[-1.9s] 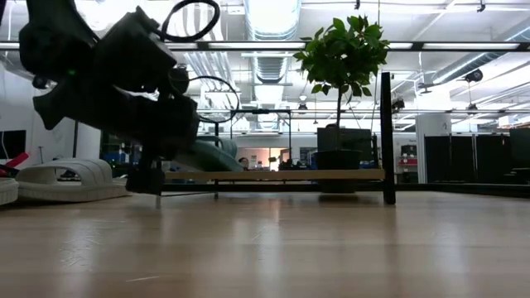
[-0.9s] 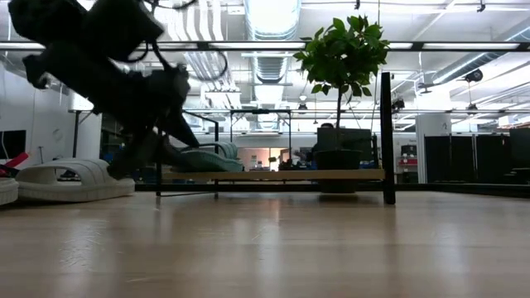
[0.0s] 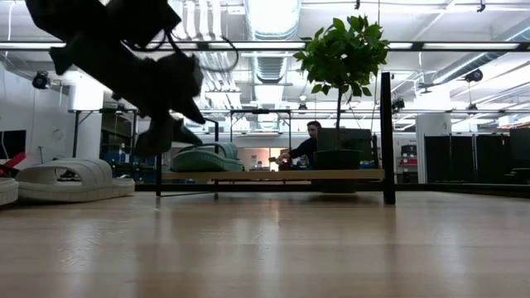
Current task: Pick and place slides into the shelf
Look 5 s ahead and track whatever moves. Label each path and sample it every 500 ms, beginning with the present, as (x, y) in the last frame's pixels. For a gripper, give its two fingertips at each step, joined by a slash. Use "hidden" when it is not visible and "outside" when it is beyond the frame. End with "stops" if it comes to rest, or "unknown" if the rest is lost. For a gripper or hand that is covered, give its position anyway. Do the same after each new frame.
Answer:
robot's left gripper: (208, 106)/(204, 122) (211, 116)/(208, 131) (210, 122)/(207, 132) (206, 129)/(206, 129) (205, 126)/(205, 126) (199, 126)/(199, 127) (198, 125)/(198, 125) (201, 120)/(194, 131) (196, 110)/(189, 123) (200, 60)/(200, 62) outside
robot's right gripper: outside outside outside outside outside (330, 0)/(333, 0) (330, 3)/(334, 3) (331, 3)/(334, 3) (332, 6)/(335, 7) (332, 6)/(335, 7) outside

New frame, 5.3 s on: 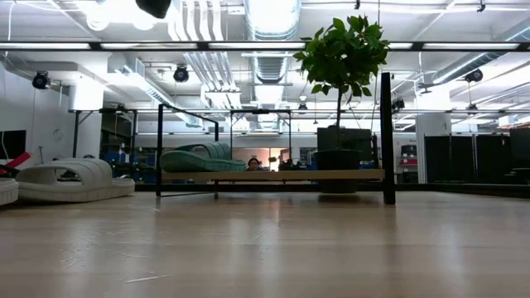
robot's left gripper: outside outside outside outside outside outside (220, 1)/(219, 0) (220, 1)/(219, 0) (220, 2)/(220, 1) (221, 13)/(221, 12) (223, 14)/(222, 13)

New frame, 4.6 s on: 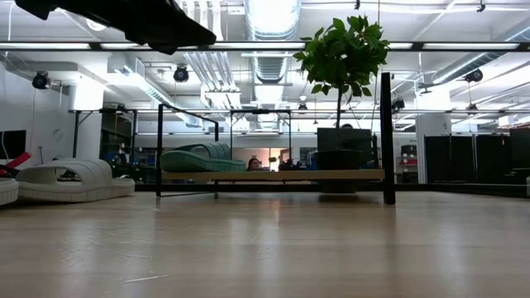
green slide sandal: hidden (528, 195) (528, 189) (528, 187) (528, 187) (526, 192) (518, 189) (487, 121) (411, 18) (338, 5) (333, 7)
robot's left gripper: (222, 14)/(222, 13) (223, 14)/(222, 13) (222, 15)/(221, 14) (222, 15)/(221, 14) (220, 20)/(219, 19) (219, 21)/(219, 20) (218, 24)/(217, 23) (223, 15)/(223, 14) outside outside outside

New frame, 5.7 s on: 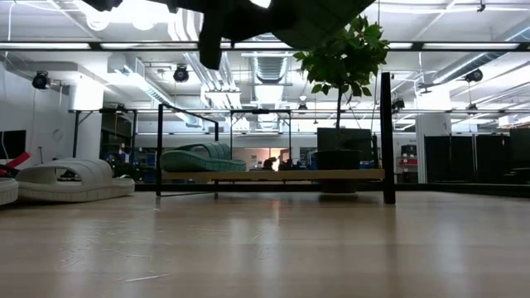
green slide sandal: (325, 10) (319, 8) (305, 17) (271, 11) (266, 9) (265, 8) (265, 8) (275, 12) (291, 21) (297, 31) (290, 37)
robot's left gripper: outside outside (280, 17)/(279, 22) outside outside outside outside outside outside outside outside
robot's right gripper: outside outside outside outside outside outside outside outside outside (323, 11)/(323, 9) (316, 17)/(316, 14)

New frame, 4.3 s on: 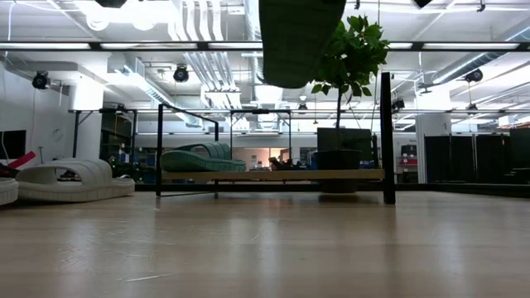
green slide sandal: (301, 29) (291, 35) (288, 40) (285, 37) (279, 35) (265, 46) (263, 33) (277, 18) (306, 10) stops
robot's right gripper: outside (317, 18)/(317, 15) (315, 19)/(314, 17) (311, 15)/(311, 13) (309, 11)/(309, 8) outside outside outside outside outside (350, 8)/outside

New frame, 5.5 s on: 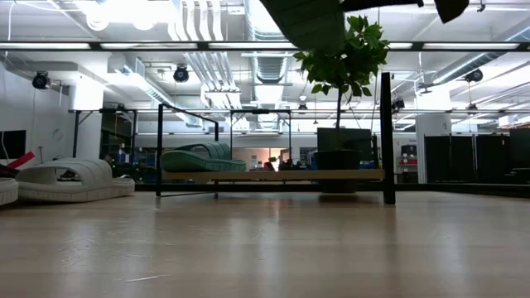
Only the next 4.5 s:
green slide sandal: (305, 10) (308, 10) (309, 10) (291, 16) (291, 17) (302, 14) (292, 18) (289, 21) stops
robot's right gripper: (346, 4)/outside (325, 19)/(324, 5) (324, 18)/(323, 13) (325, 31)/(324, 26) (315, 49)/(315, 43) (317, 39)/(317, 34) (319, 57)/(319, 52) stops

